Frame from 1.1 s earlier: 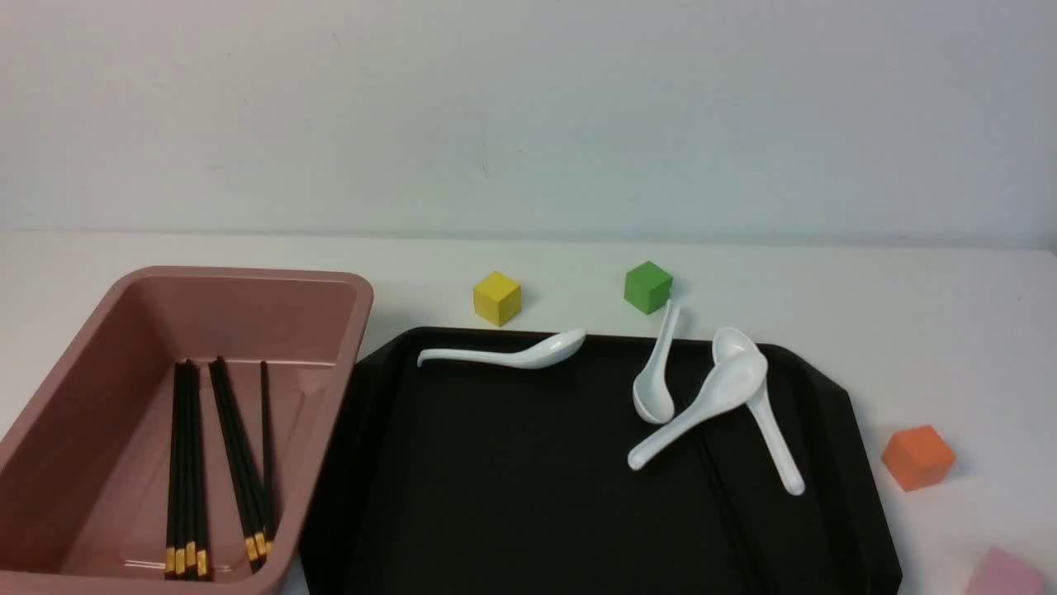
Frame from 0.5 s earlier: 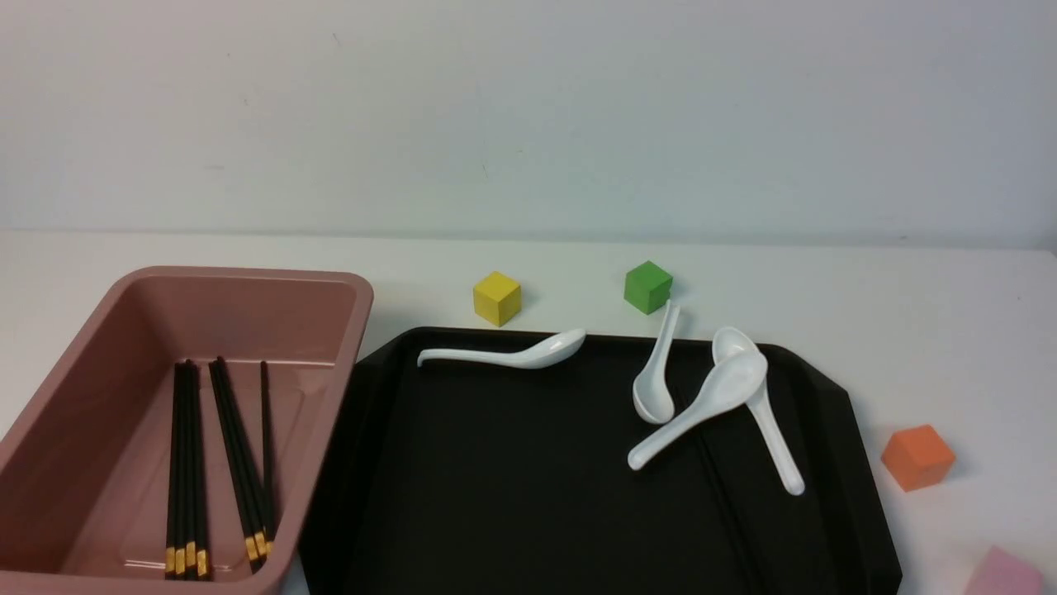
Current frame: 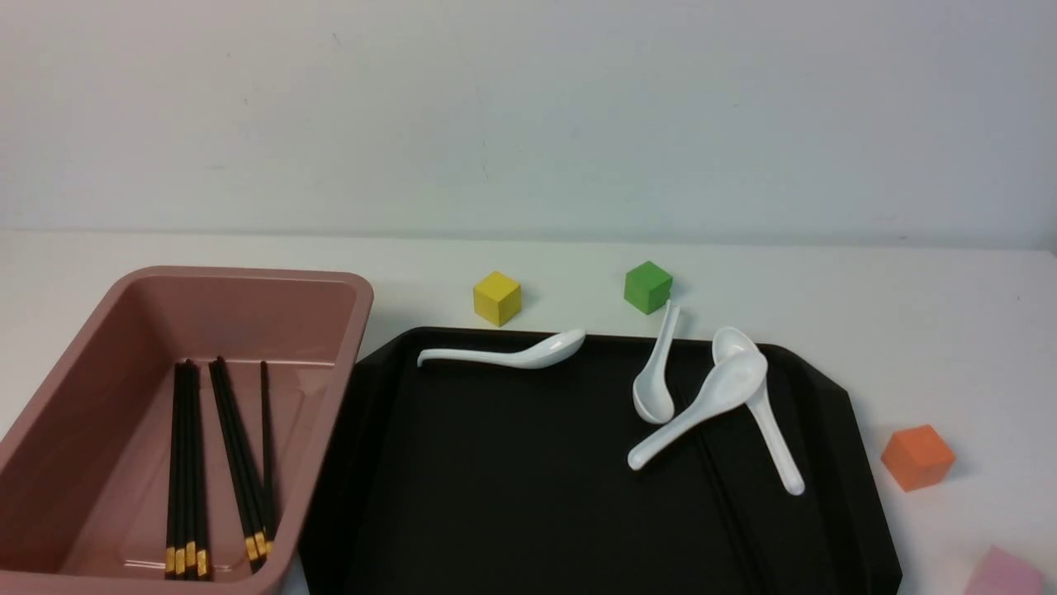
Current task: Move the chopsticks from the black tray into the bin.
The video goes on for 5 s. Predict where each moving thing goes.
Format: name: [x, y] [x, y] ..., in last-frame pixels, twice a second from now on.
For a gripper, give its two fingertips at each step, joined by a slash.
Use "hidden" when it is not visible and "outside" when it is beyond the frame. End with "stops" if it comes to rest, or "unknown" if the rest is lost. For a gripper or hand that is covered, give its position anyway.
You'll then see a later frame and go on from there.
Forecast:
black chopsticks with gold bands: [728, 501] [728, 501] [728, 501] [728, 501] [728, 501] [728, 501] [735, 463] [314, 339] [140, 396] [233, 466] [233, 466]
white soup spoon: [705, 405] [705, 405] [705, 405] [705, 405] [705, 405] [705, 405] [735, 393] [739, 461] stops
white soup spoon: [756, 405] [756, 405] [756, 405] [756, 405] [756, 405] [756, 405] [755, 405] [780, 407] stops
robot's right gripper: outside outside outside outside [736, 561]/[787, 551] [757, 583]/[779, 577] [794, 557]/[811, 553] [306, 410]/[323, 405] [146, 466]/[183, 455] [281, 380]/[283, 379] [681, 378]/[682, 377]

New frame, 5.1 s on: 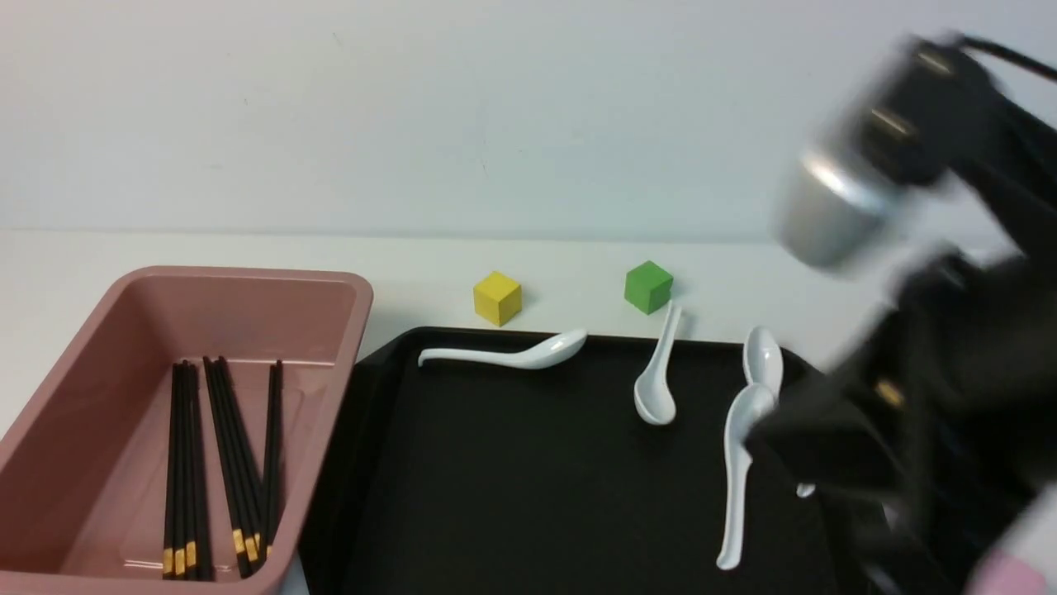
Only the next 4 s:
robot's right gripper: [758, 436]/[759, 435] outside outside outside/[942, 593] outside outside outside stops

